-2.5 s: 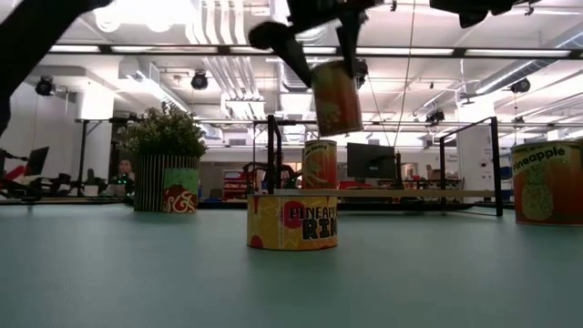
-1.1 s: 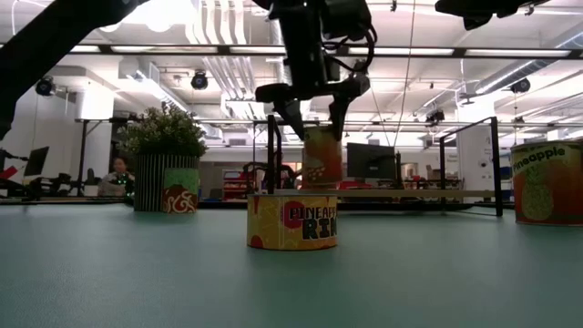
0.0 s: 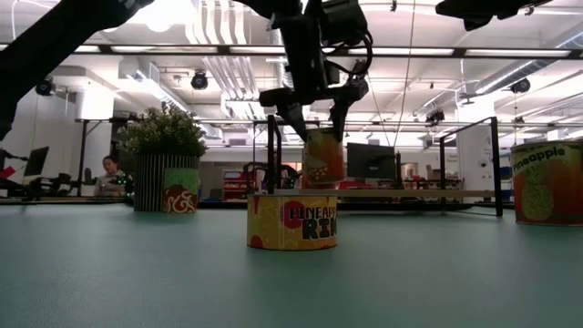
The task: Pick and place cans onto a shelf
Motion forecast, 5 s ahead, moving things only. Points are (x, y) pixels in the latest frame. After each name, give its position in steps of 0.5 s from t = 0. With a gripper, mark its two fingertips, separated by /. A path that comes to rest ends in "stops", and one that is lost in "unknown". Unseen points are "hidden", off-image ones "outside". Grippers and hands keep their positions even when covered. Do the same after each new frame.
robot's left gripper: (309, 140)/(339, 140) (309, 147)/(339, 146) (309, 147)/(340, 147) (310, 148)/(341, 147) (307, 148)/(344, 146) (301, 128)/(339, 124) (305, 52)/(320, 70) (286, 15)/outside outside outside outside
robot's right gripper: (435, 11)/(434, 12) (435, 12)/(434, 12) (435, 12)/(434, 12) (435, 12)/(434, 12) (435, 13)/(435, 13) (435, 13)/(435, 13) (434, 11)/(434, 11) (432, 10)/(431, 10) (418, 10)/(418, 10) (400, 15)/(400, 15) (386, 23)/(386, 23)

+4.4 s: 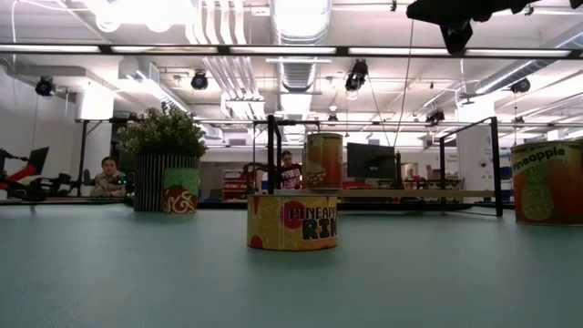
robot's right gripper: (405, 15)/(405, 15) (386, 25)/(386, 25) (379, 41)/(379, 42) (431, 75)/(431, 76) (541, 113)/(541, 113) (534, 116)/(546, 118) (523, 117)/(556, 120) (524, 126)/(557, 126) (530, 127)/(564, 129) (527, 127)/(563, 129) (519, 146)/(557, 149)

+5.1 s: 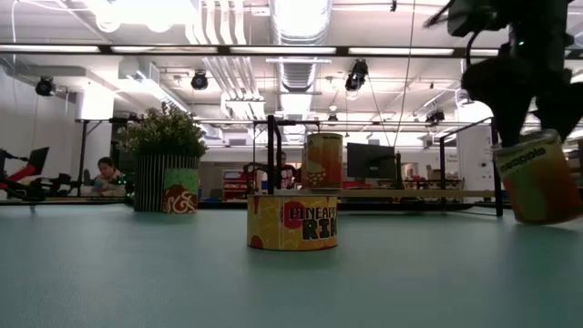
tall orange pineapple can: (537, 179) (537, 182) (538, 183) (540, 183) (541, 183) (542, 181) (532, 169) (436, 121) (395, 140) (379, 166) (375, 167)
robot's right gripper: (513, 151)/(551, 157) (517, 144)/(551, 146) (509, 137)/(545, 141) (505, 144)/(542, 148) (504, 138)/(543, 142) (527, 157)/(567, 157) (511, 142)/(544, 147) (417, 89)/(438, 101) (391, 124)/(391, 129) (379, 152)/(378, 155) (373, 152)/(374, 155)

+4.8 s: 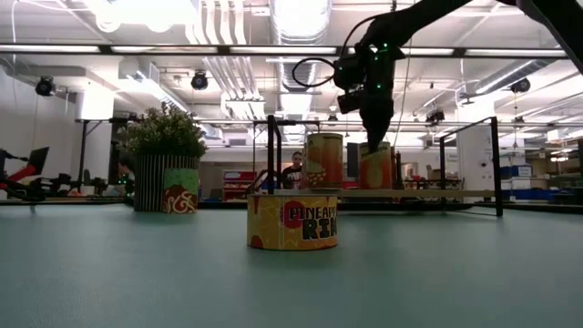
tall orange pineapple can: (375, 167) (375, 167) (375, 167) (372, 167) (364, 167) (358, 168) stops
robot's right gripper: (373, 152)/(373, 155) (373, 133)/(376, 137) (381, 115)/(382, 120) (392, 159)/(392, 159) (372, 160)/(372, 160) (373, 164)/(373, 164) (362, 165)/(362, 165) (363, 164)/(363, 164) (371, 167)/(371, 167) (371, 162)/(371, 162) (376, 165)/(376, 164)

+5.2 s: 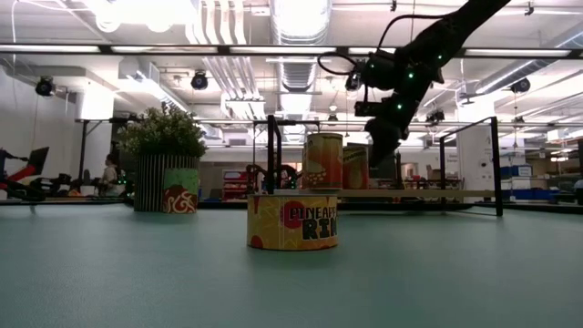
robot's left gripper: outside outside outside (213, 7)/(213, 7) (44, 19)/(44, 19) outside outside outside outside outside outside
robot's right gripper: (372, 166)/(372, 166) (367, 100)/(367, 100) (430, 70)/(430, 70) (476, 64)/(476, 64) outside outside stops

